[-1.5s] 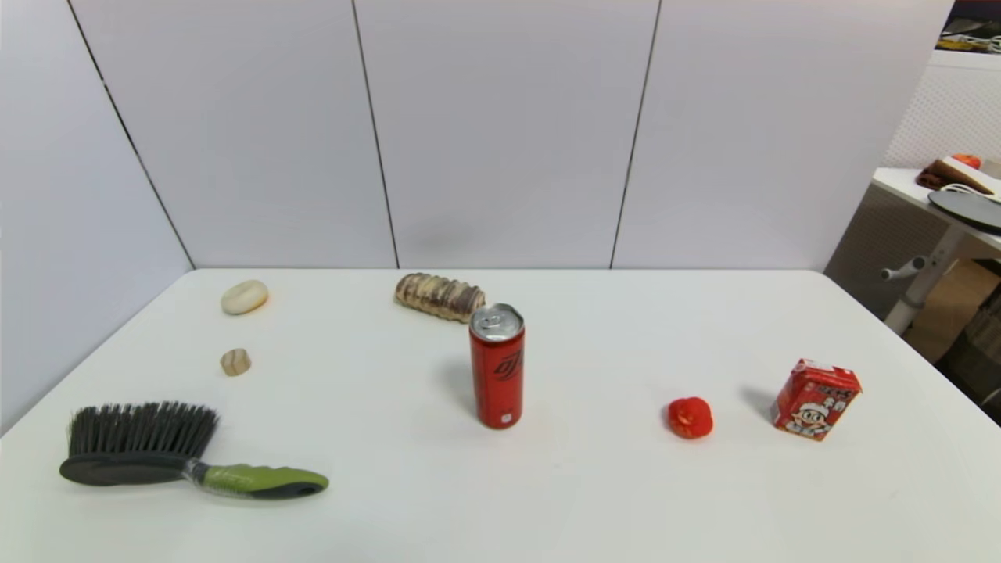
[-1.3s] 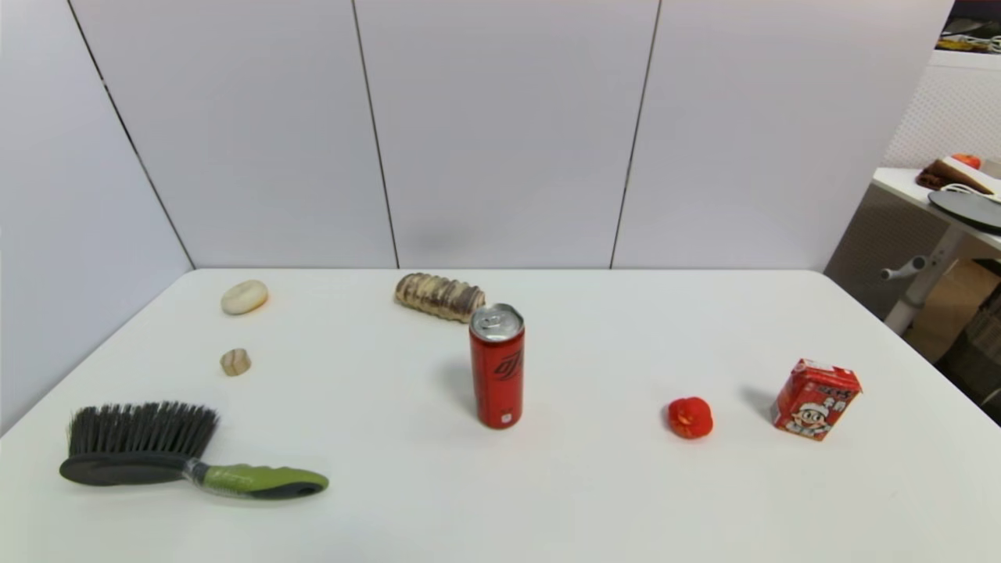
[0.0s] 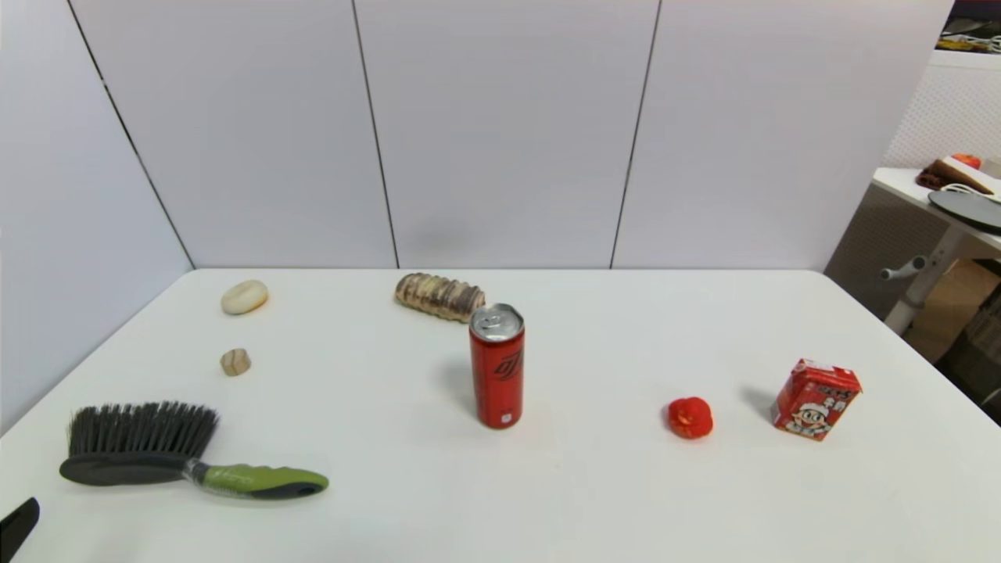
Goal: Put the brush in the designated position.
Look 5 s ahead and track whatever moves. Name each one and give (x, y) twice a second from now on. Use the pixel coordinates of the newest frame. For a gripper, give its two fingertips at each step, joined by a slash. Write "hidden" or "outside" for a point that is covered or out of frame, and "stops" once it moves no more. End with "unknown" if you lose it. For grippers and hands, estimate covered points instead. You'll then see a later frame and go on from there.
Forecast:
robot's left gripper: outside/(30, 514) outside/(60, 411) outside/(103, 360) outside/(78, 351) outside/(95, 381) outside/(117, 360) (26, 433)/(139, 358) (19, 494)/(133, 405) (80, 492)/(189, 415) (114, 495)/(218, 423) (126, 503)/(226, 430)

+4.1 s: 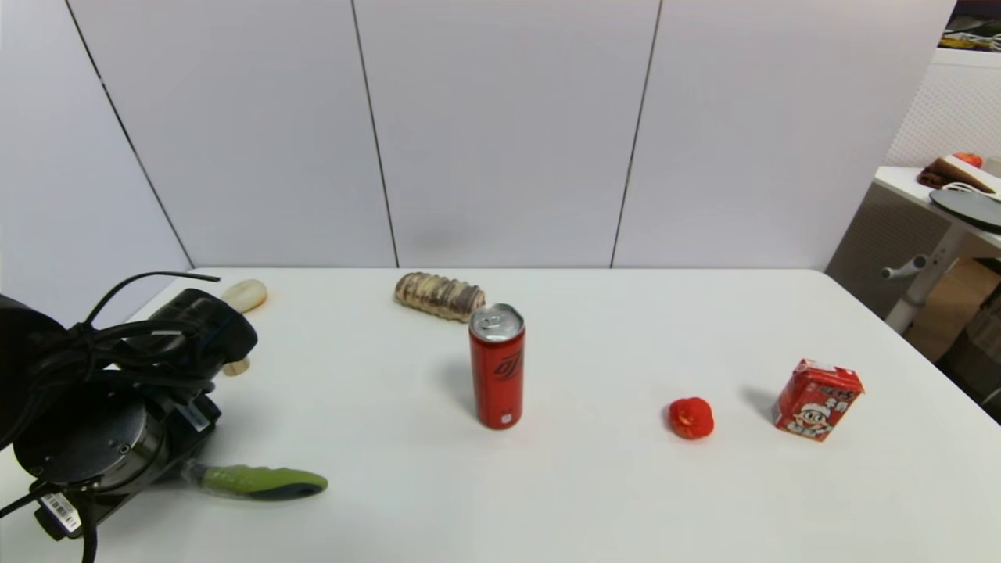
robot's left gripper: (94, 494)/(201, 419) (115, 497)/(219, 426) (132, 505)/(230, 431) (135, 505)/(232, 433) (136, 504)/(231, 433) (136, 506)/(231, 434) (142, 506)/(234, 432) (158, 498)/(241, 420) stops

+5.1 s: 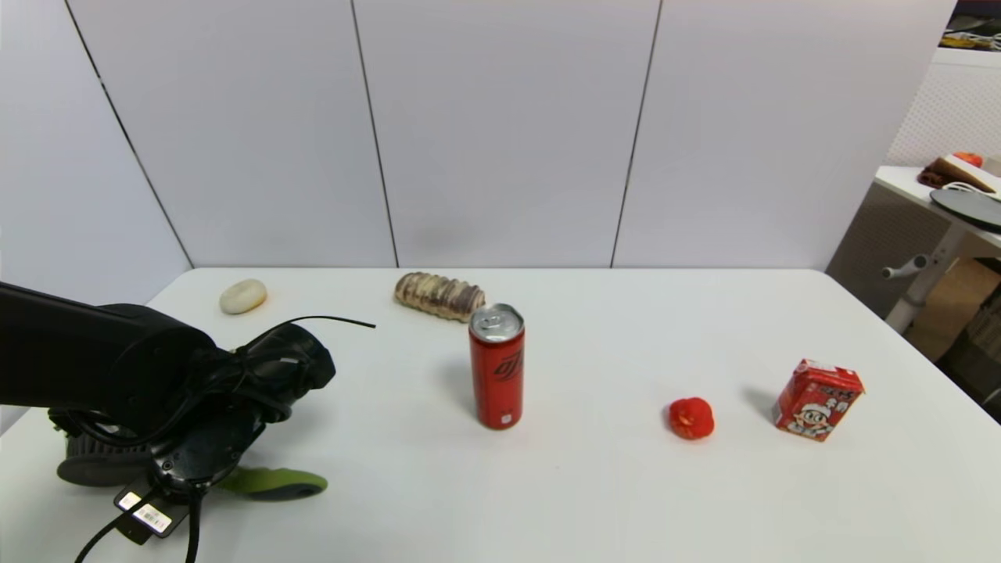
green-handled black brush: (175, 454) (175, 454) (175, 455) (166, 455) (178, 429) (216, 381) (247, 339) (222, 316) (224, 289) (256, 275) (297, 280)
robot's left gripper: (158, 504)/(241, 425) (159, 501)/(239, 427) (192, 470)/(211, 452) (195, 465)/(206, 455) (160, 454)/(173, 444) (201, 389)/(214, 380) (263, 350)/(274, 342) (227, 333)/(240, 328) (207, 288)/(220, 288) (239, 271)/(250, 276) (282, 275)/(288, 282)

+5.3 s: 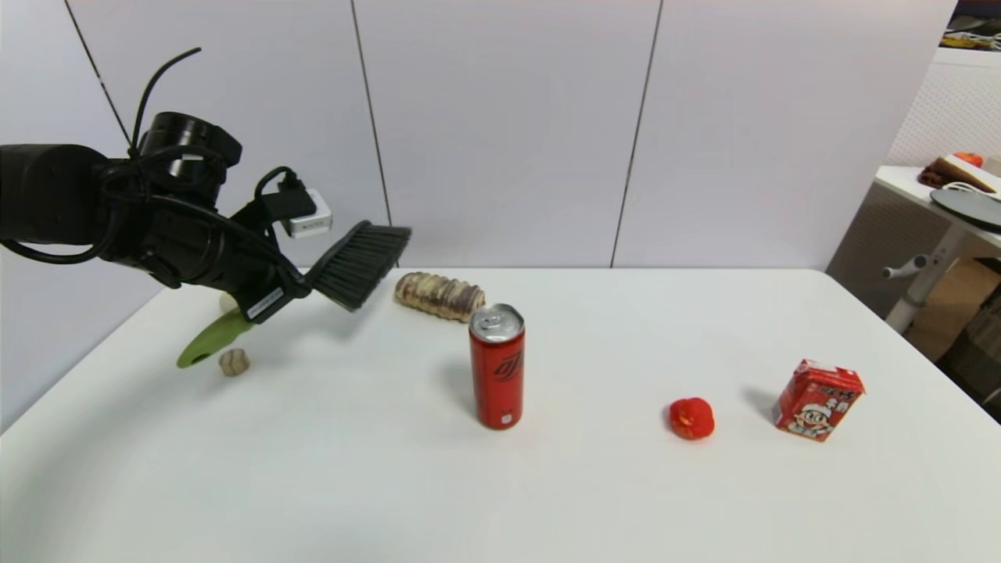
green-handled black brush: (319, 286) (342, 301) (366, 316) (369, 321) (372, 326) (375, 331) (378, 336) (391, 333) (403, 333) (410, 336) (414, 340)
robot's left gripper: (301, 278)/(306, 286) (336, 285)/(337, 294) (343, 307)/(341, 316) (336, 306)/(333, 315) (343, 311)/(340, 320) (350, 311)/(346, 320) (354, 322)/(350, 331) (368, 317)/(363, 325) (382, 317)/(378, 325) (392, 321)/(388, 330) (396, 323)/(392, 331)

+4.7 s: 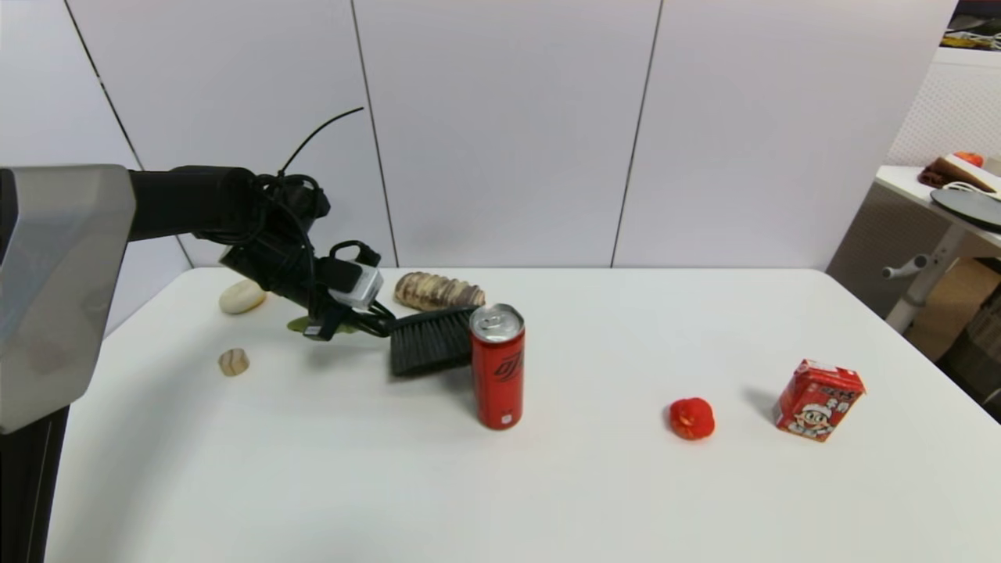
robot's left gripper: (395, 322)/(391, 330) (396, 325)/(392, 333) (399, 326)/(394, 334) (400, 326)/(394, 336) (408, 310)/(385, 353) (361, 250)/(337, 312) (202, 168)/(214, 252) (15, 292)/(96, 379) outside/(43, 538) outside outside

